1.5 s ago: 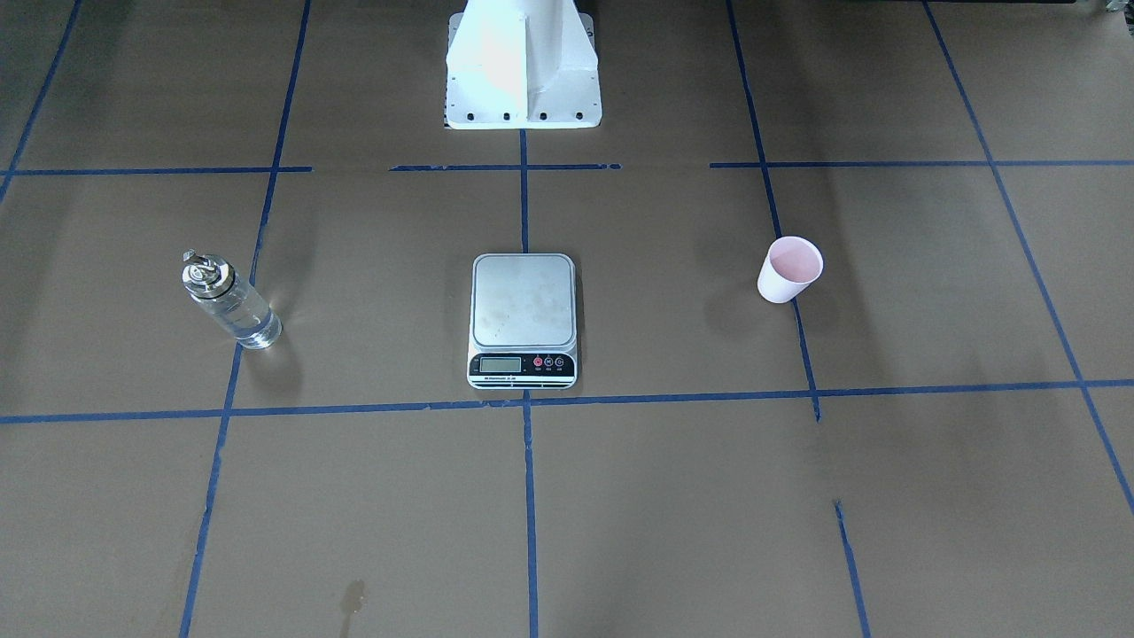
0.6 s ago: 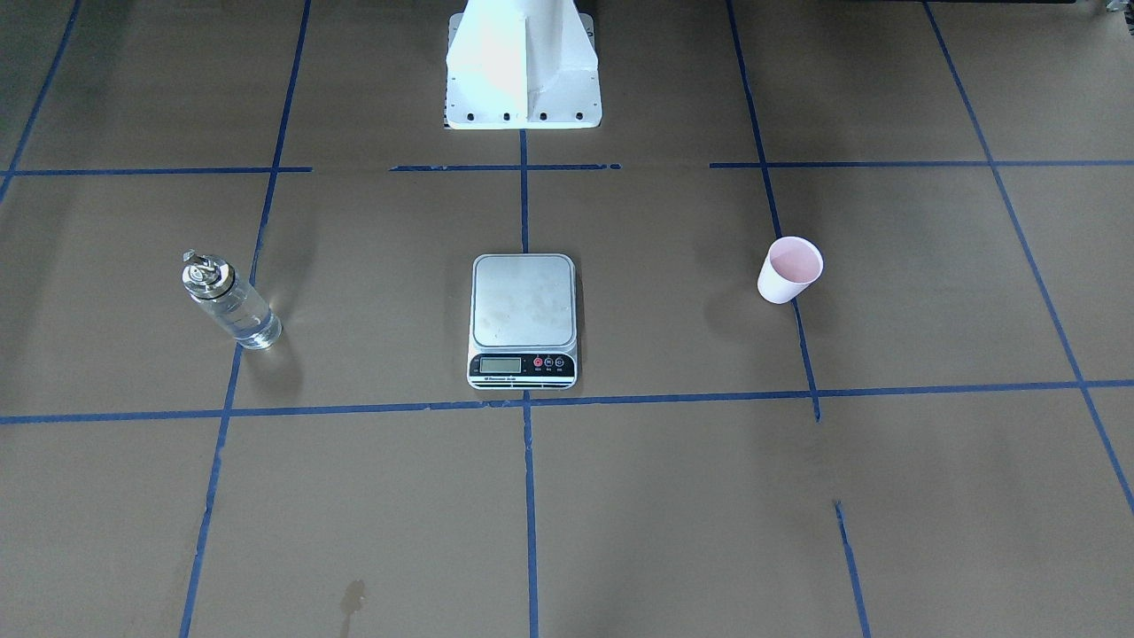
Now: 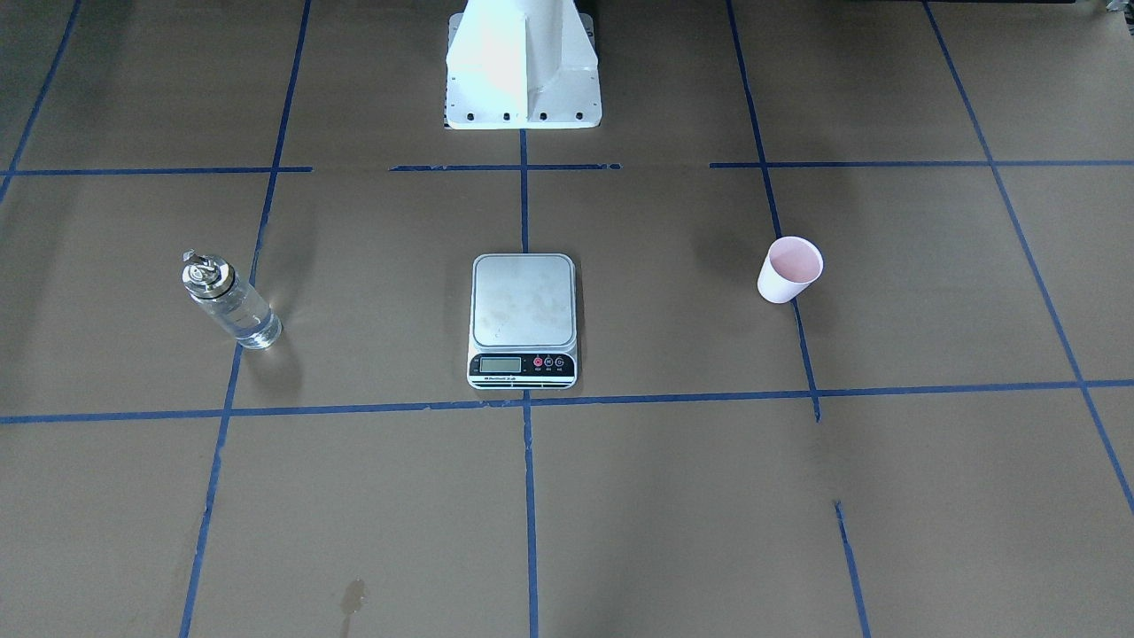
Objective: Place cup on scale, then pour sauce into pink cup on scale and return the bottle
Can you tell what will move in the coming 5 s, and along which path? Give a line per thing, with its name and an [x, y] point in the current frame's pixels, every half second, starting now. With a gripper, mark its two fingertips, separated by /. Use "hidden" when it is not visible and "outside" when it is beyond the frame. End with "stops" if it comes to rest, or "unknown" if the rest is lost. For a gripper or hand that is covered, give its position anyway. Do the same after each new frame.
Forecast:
pink cup: [790, 269] [790, 269] [790, 269] [790, 269] [790, 269] [790, 269] [790, 269] [790, 269] [790, 269] [789, 269] [772, 241]
robot's left gripper: outside [1074, 226]/[997, 206] [949, 231]/[879, 223] [897, 275]/[834, 275] [876, 283]/[816, 285] [858, 277]/[798, 277] [851, 276]/[791, 275] [847, 276]/[789, 275] [841, 275]/[788, 274] [824, 277]/[800, 276] [815, 259]/[813, 259]

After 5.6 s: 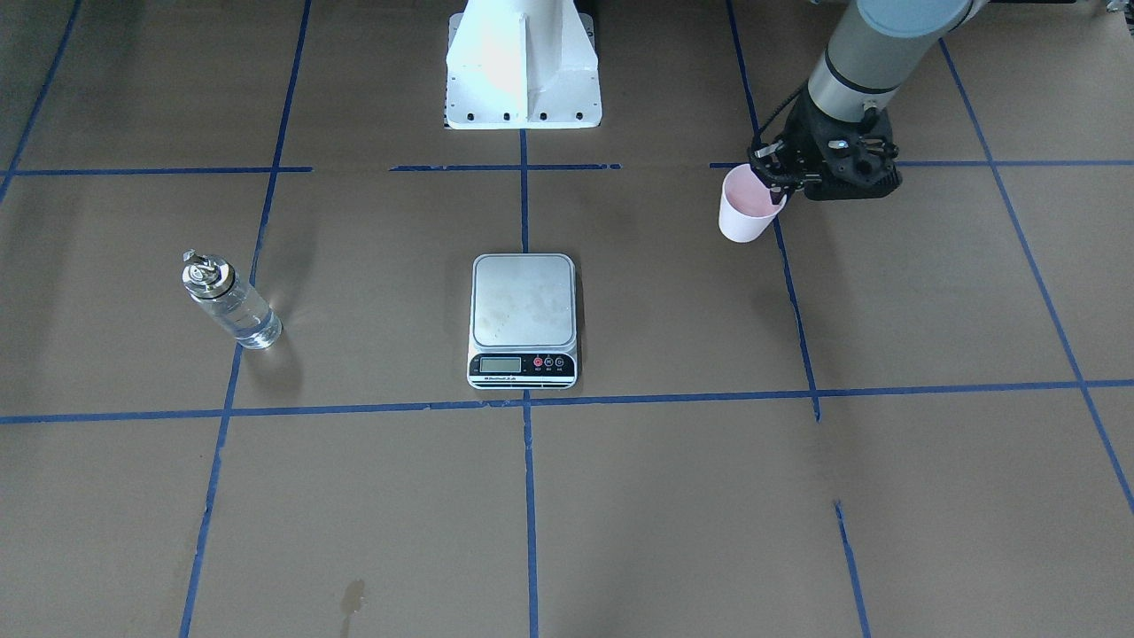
pink cup: [749, 204] [646, 207] [597, 227] [556, 248] [519, 268] stops
robot's left gripper: [780, 205]/[777, 205] [674, 201]/[671, 202] [583, 236]/[581, 237] [551, 261]/[549, 262] [542, 266]/[540, 267] [542, 267]/[539, 268] [538, 270]/[536, 270] [540, 270]/[538, 270] [540, 270]/[536, 271] [557, 272]/[514, 280] [589, 234]/[522, 245]

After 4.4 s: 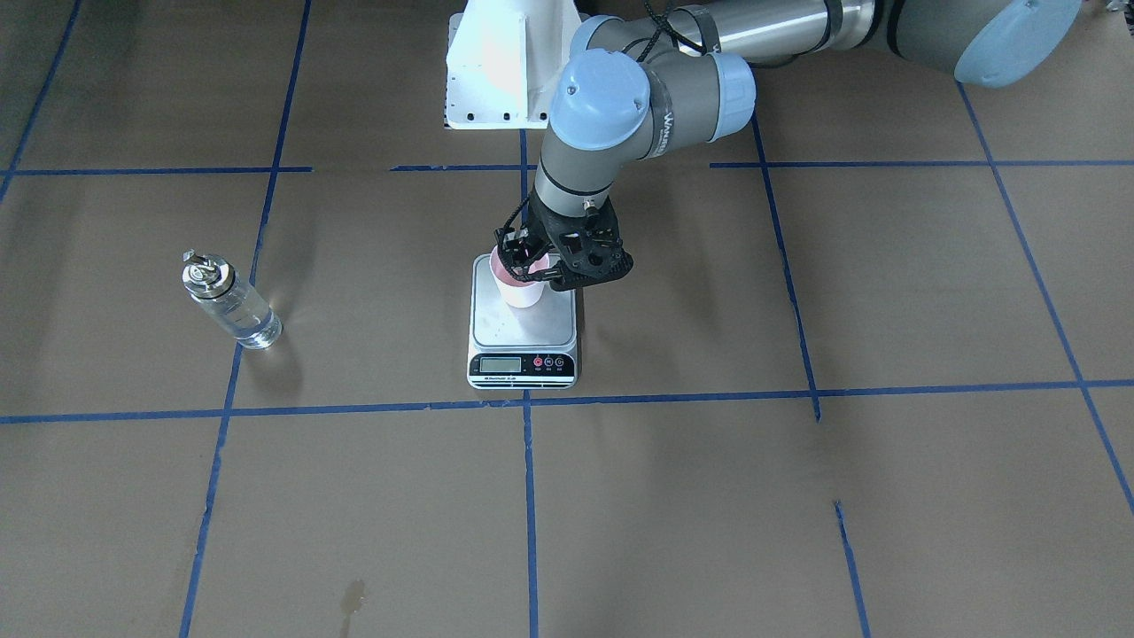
robot's left gripper: [556, 273]/[516, 281] [584, 240]/[517, 252] [656, 182]/[584, 185] [792, 169]/[716, 164] [932, 182]/[849, 175] outside/[1040, 187] outside/[1084, 191] outside/[1087, 191] outside/[1088, 193] outside/[1088, 196] outside/[1088, 201]
robot's right gripper: outside outside outside outside outside [121, 88]/[38, 101] [177, 121]/[99, 132] [199, 146]/[121, 152] [234, 186]/[162, 187] [237, 220]/[169, 227] [249, 224]/[181, 232]

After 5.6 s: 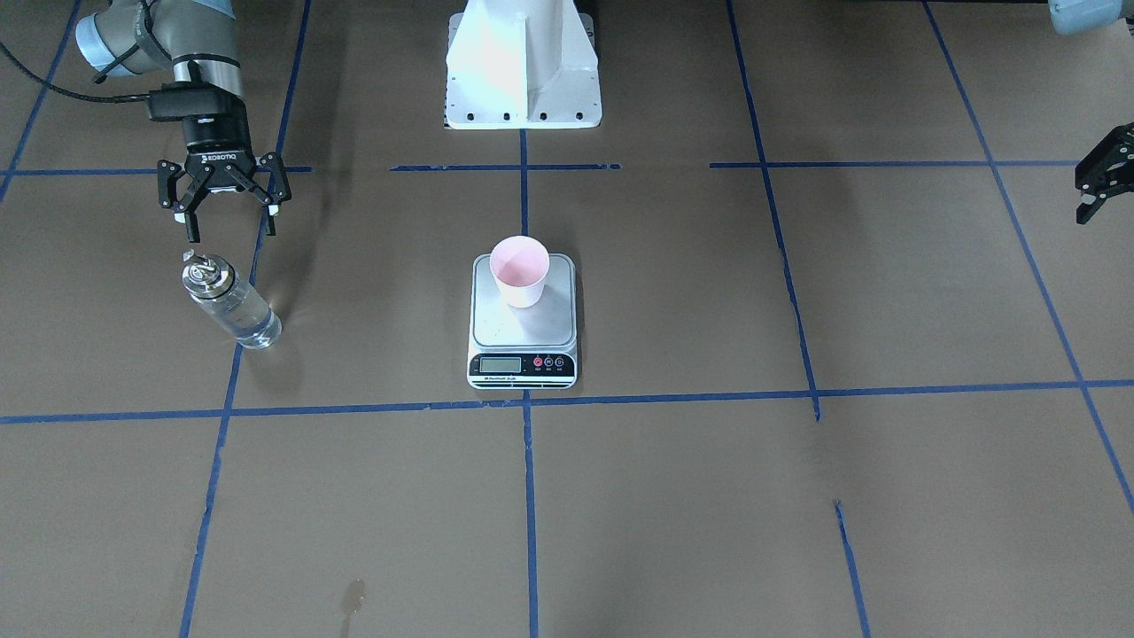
robot's right gripper: [269, 238]/[200, 245] [268, 248]/[199, 254] [259, 260]/[188, 264] [268, 280]/[198, 282] [261, 291]/[191, 292] [261, 301]/[191, 303] [274, 309]/[204, 312] [271, 312]/[201, 315] [268, 318]/[197, 320] [273, 324]/[203, 326] [269, 329]/[202, 331]

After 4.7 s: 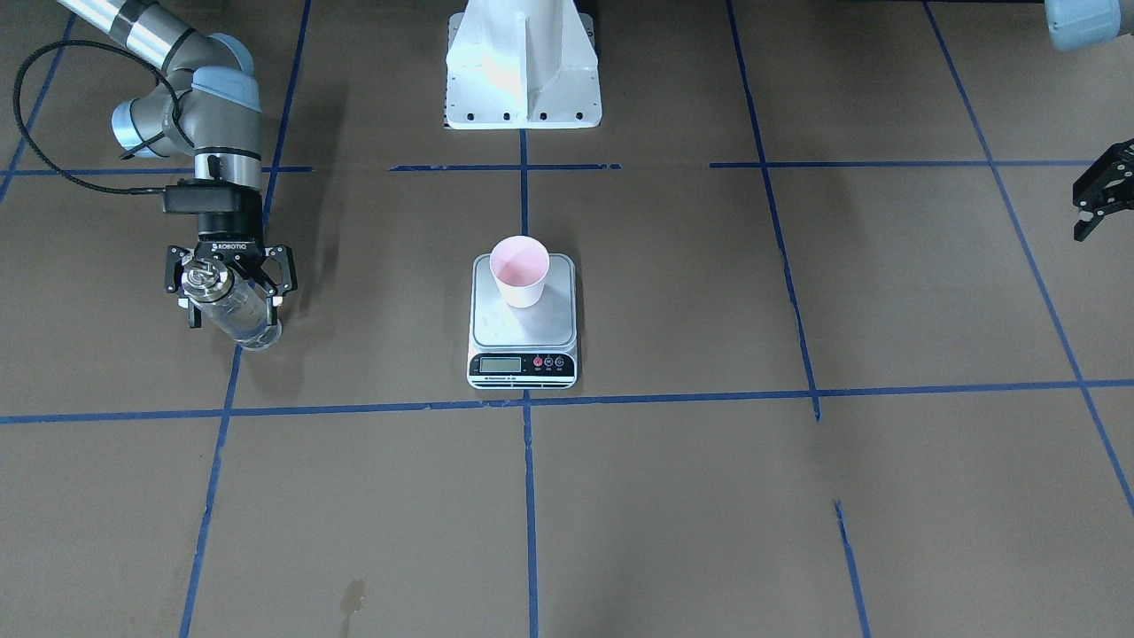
clear glass bottle with metal spout: [232, 301] [231, 303] [228, 305] [222, 307] [221, 307] [228, 306] [260, 303] [291, 300] [331, 288] [359, 281] [373, 274]
robot's left gripper: outside/[1089, 238] outside/[1089, 238] outside/[1089, 237] outside/[1089, 231] outside/[1089, 232] outside/[1089, 232] outside/[1094, 234] outside/[1116, 245] outside/[1120, 259] outside/[1124, 270] outside/[1125, 272]
robot's right gripper: [271, 327]/[201, 329] [269, 330]/[204, 332] [263, 333]/[213, 336] [262, 335]/[207, 344] [259, 331]/[200, 342] [263, 338]/[200, 347] [273, 341]/[210, 347] [315, 337]/[258, 337] [351, 322]/[302, 316] [378, 315]/[339, 304] [383, 307]/[352, 292]

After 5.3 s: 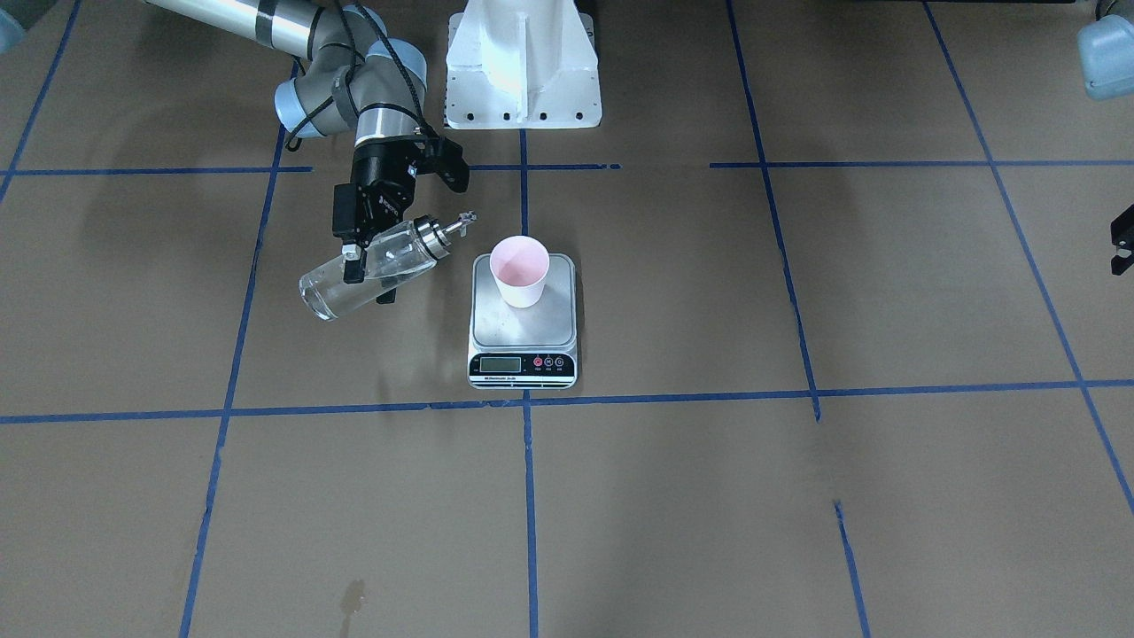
clear glass bottle with metal spout: [377, 268] [386, 269] stops
robot's left gripper: outside/[1126, 272] outside/[1129, 272] outside/[1130, 275] outside outside stops
robot's right gripper: [385, 302]/[357, 284] [386, 302]/[362, 282] [401, 304]/[382, 283] stops

